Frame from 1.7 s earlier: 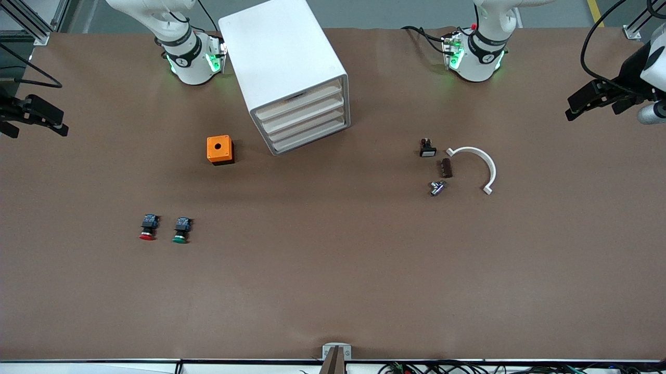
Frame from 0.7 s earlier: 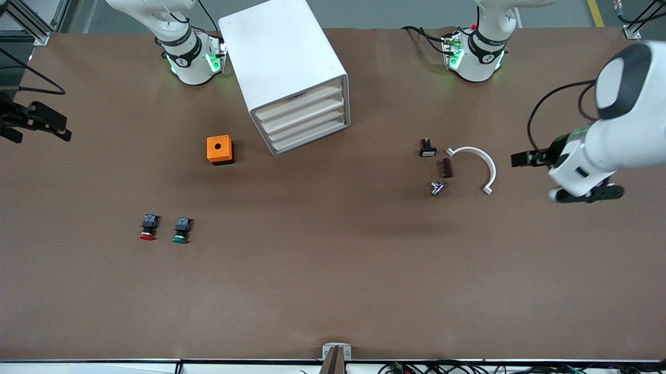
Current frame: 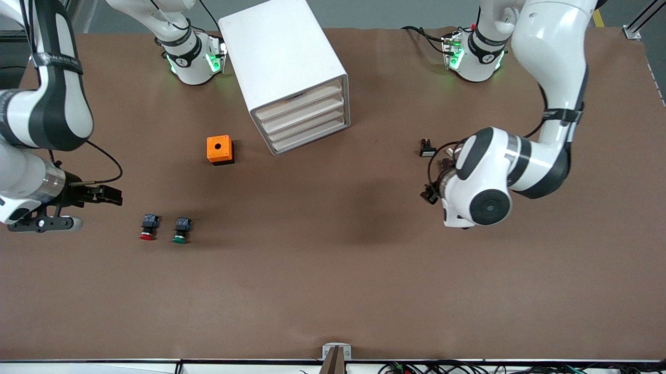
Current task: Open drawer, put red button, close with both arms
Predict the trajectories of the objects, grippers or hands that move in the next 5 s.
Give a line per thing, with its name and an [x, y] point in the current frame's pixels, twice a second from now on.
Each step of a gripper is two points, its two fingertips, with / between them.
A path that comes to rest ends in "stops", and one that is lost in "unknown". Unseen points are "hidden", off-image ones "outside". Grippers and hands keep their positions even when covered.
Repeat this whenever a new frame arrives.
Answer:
red push button: [149, 226] [149, 226] [149, 226] [149, 226] [149, 226] [148, 228] [143, 235] [153, 211] [210, 176] [262, 152] [295, 145]
white cabinet drawer: [287, 73] [287, 73] [287, 73] [287, 73] [287, 73] [288, 74] [294, 90] [310, 124] [312, 131] stops
robot's left gripper: [429, 185]/[451, 163] [385, 182]/[396, 155] [351, 166]/[354, 139] [323, 142]/[321, 121] [314, 128]/[311, 113] [310, 119]/[307, 109] [311, 121]/[310, 118] [331, 154]/[330, 150] [339, 169]/[336, 155] [360, 198]/[355, 172] [381, 207]/[379, 175]
robot's right gripper: [83, 204]/[119, 202] [106, 217]/[137, 219] [121, 224]/[150, 227] [131, 223]/[158, 226] [136, 223]/[160, 226] [141, 226]/[153, 227] [136, 233]/[148, 234] [142, 208]/[157, 209] [200, 165]/[214, 171] [265, 138]/[277, 146] [296, 135]/[304, 146]

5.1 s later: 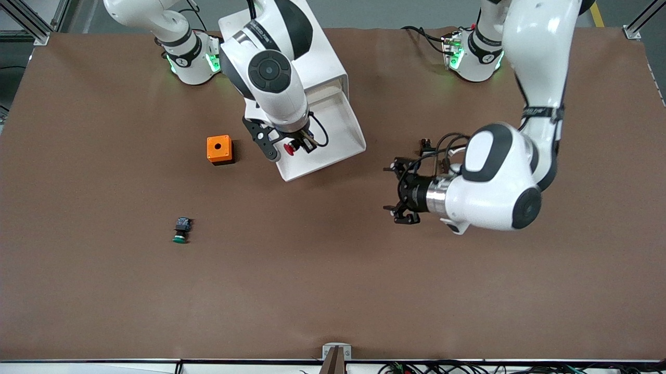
red push button: [299, 144] [308, 147] [315, 149] stops
robot's left gripper: [385, 206]/[384, 171] [399, 191]/[417, 161] [403, 194]/[429, 172] [392, 201]/[419, 182] [362, 195]/[392, 182] [359, 195]/[389, 184] [362, 197]/[392, 186] [362, 198]/[393, 187] [349, 218]/[377, 208] [337, 207]/[364, 197] [325, 177]/[351, 167]
robot's right gripper: [298, 135]/[306, 146] [307, 140]/[313, 151] [318, 140]/[324, 151] [312, 134]/[322, 153] [268, 119]/[286, 149] [192, 132]/[220, 156] [120, 152]/[153, 165] [86, 153]/[125, 159] [68, 152]/[107, 155] [57, 148]/[96, 148] [45, 146]/[84, 146]

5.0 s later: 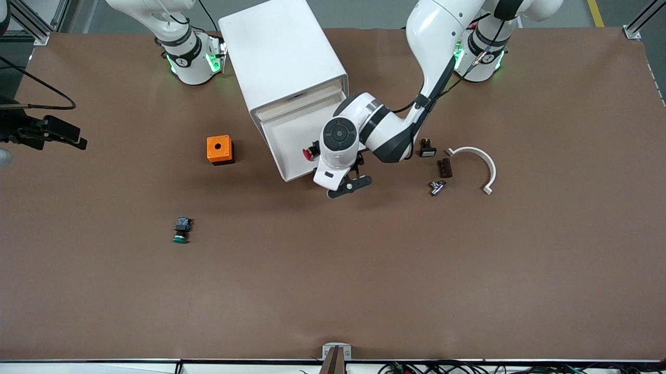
red push button: [316, 149] [308, 131] [300, 111] hidden hidden hidden hidden hidden hidden hidden hidden
white cabinet drawer: [311, 132] [304, 114] [296, 95] [289, 77] stops
robot's left gripper: [325, 176]/[351, 166] [314, 156]/[340, 146] [302, 139]/[327, 130] [297, 130]/[322, 121] [296, 128]/[321, 118] [307, 154]/[332, 141] [373, 209]/[399, 189] [472, 208]/[502, 188] [545, 172]/[585, 161] [570, 153]/[614, 147] [573, 123]/[619, 118]

